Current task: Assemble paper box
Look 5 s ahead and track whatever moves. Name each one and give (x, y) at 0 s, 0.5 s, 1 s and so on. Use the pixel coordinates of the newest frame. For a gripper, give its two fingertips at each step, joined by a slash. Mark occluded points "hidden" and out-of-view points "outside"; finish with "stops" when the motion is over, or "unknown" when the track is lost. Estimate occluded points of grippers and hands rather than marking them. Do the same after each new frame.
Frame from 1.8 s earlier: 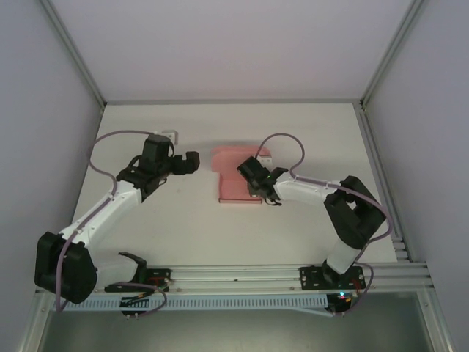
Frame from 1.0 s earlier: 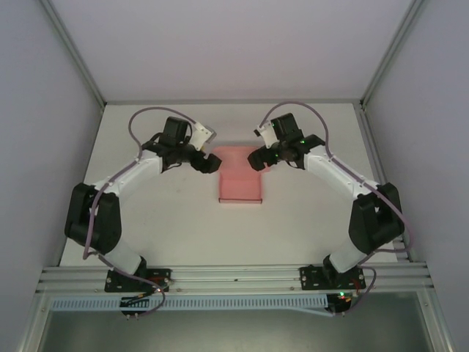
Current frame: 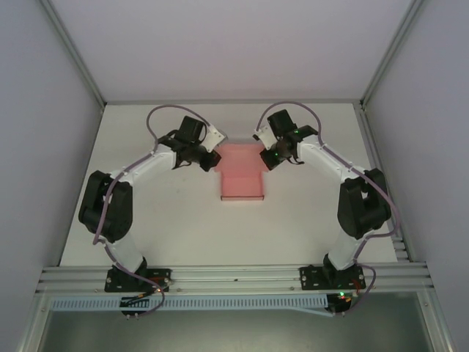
pink paper box: (242, 171) (239, 161) (240, 163) (241, 167) (243, 172) (241, 178) (243, 178) (247, 184) (247, 188) (245, 188) (245, 185)
robot's left gripper: (220, 159)/(220, 159) (220, 148)/(220, 148) (221, 152)/(221, 152) (223, 161)/(223, 161) (226, 162)/(226, 162) (226, 171)/(226, 171) (231, 171)/(231, 171) (224, 182)/(239, 185) (196, 176)/(219, 170) (207, 183)/(228, 175) (220, 197)/(235, 191)
robot's right gripper: (267, 160)/(267, 160) (263, 152)/(263, 152) (261, 153)/(261, 153) (261, 161)/(261, 161) (263, 164)/(263, 164) (263, 168)/(263, 168) (266, 171)/(266, 171) (270, 176)/(270, 176) (269, 179)/(269, 179) (265, 186)/(271, 185) (267, 193)/(276, 192)

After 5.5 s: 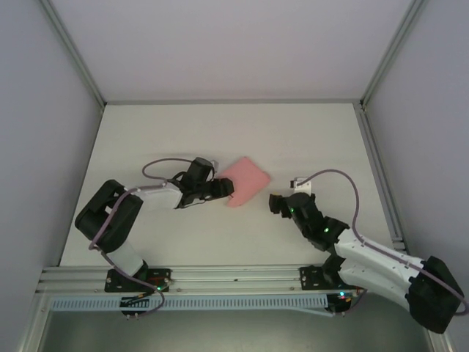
pink paper box: (244, 181) (242, 183) (241, 185) (241, 185) (243, 182) (249, 168) (249, 170) (248, 172) (245, 174) (241, 186) (240, 190)
robot's left gripper: (222, 191)/(233, 188) (226, 184)/(228, 183) (222, 184)/(223, 184) (222, 184)/(222, 184) (214, 163)/(229, 166) (234, 165)/(248, 191) (231, 163)/(242, 190) (231, 166)/(239, 184) (235, 170)/(239, 183) (229, 184)/(230, 195) (231, 185)/(231, 195)
robot's right gripper: (276, 194)/(300, 194) (263, 173)/(285, 174) (255, 179)/(273, 185) (251, 178)/(261, 184) (254, 175)/(260, 179) (261, 161)/(265, 169) (258, 159)/(261, 169) (259, 165)/(262, 175) (260, 160)/(269, 182) (287, 150)/(304, 152) (265, 180)/(276, 174)

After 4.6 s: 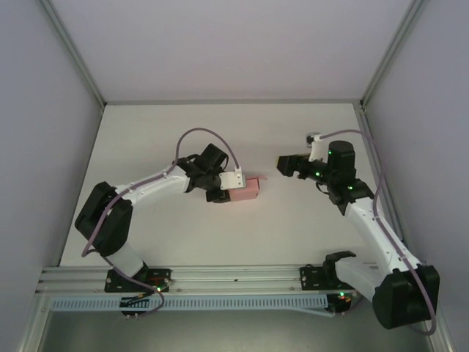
robot's left gripper: (229, 185)/(230, 196) (231, 185)/(231, 195) (231, 184)/(231, 194) (231, 183)/(231, 194) (233, 181)/(233, 192) (233, 181)/(233, 192) (234, 181)/(234, 192) (234, 181)/(234, 192) (235, 180)/(235, 193) (236, 164)/(242, 188) (213, 168)/(225, 186)
robot's right gripper: (278, 159)/(294, 157) (261, 184)/(271, 178) (262, 183)/(271, 177) (262, 178)/(262, 178) (262, 177)/(262, 177) (261, 175)/(261, 176) (262, 176)/(262, 176) (263, 181)/(263, 180) stops

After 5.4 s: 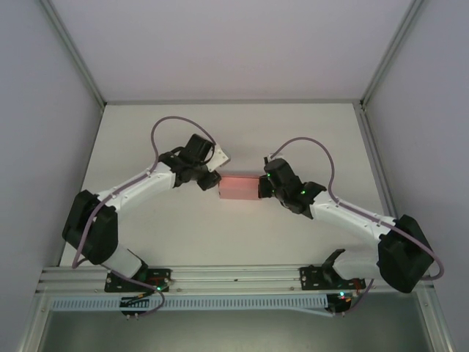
pink paper box: (240, 187) (240, 186) (241, 186) (241, 186) (243, 189) (247, 193) (248, 194) (248, 195) (248, 195) (246, 193) (244, 190)
robot's left gripper: (212, 171)/(218, 178) (218, 177)/(219, 178) (223, 177)/(224, 177) (223, 177)/(223, 177) (222, 180)/(222, 180) (229, 182)/(229, 182) (231, 184)/(231, 184) (229, 187)/(240, 192) (214, 181)/(238, 185) (221, 187)/(232, 186) (226, 184)/(226, 184)
robot's right gripper: (264, 180)/(264, 180) (264, 180)/(264, 180) (267, 180)/(267, 180) (265, 180)/(265, 180) (264, 180)/(264, 180) (259, 188)/(272, 186) (262, 176)/(286, 180) (265, 185)/(279, 191) (263, 185)/(276, 191) (261, 184)/(273, 190) (263, 183)/(268, 184)

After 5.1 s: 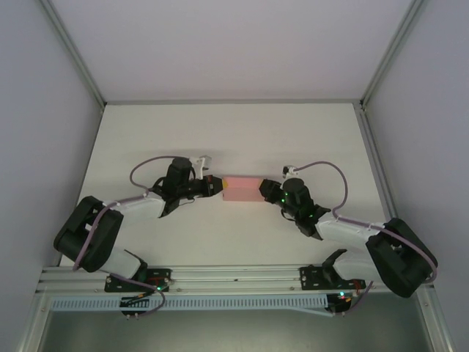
pink paper box: (244, 189) (245, 188) (246, 187) (246, 186) (247, 185) (247, 180) (244, 171) (237, 170) stops
robot's left gripper: (225, 184)/(225, 184) (225, 183)/(228, 183) (213, 163)/(232, 164) (160, 149)/(189, 148) (155, 152)/(185, 152) (155, 151)/(184, 151) (154, 152)/(184, 151) (155, 153)/(184, 152) (154, 154)/(183, 154) (135, 152)/(163, 147) (124, 166)/(150, 161)
robot's right gripper: (264, 183)/(268, 184) (264, 182)/(268, 182) (257, 169)/(280, 171) (249, 189)/(259, 164) (246, 194)/(246, 170) (249, 183)/(248, 173) (242, 171)/(241, 162) (240, 184)/(239, 164) (231, 187)/(234, 160) (308, 137)/(338, 135) (314, 162)/(340, 164)

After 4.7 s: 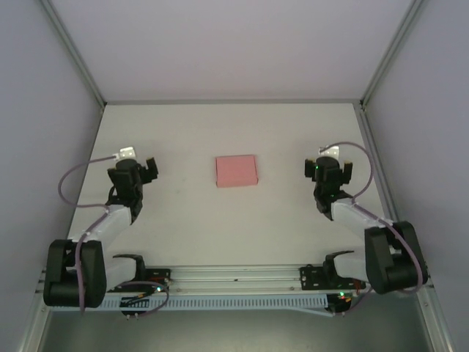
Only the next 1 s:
robot's left gripper: (121, 165)/(148, 158) (128, 170)/(153, 167) (127, 164)/(153, 161)
robot's right gripper: (317, 161)/(344, 163) (316, 173)/(341, 176) (314, 161)/(339, 163)

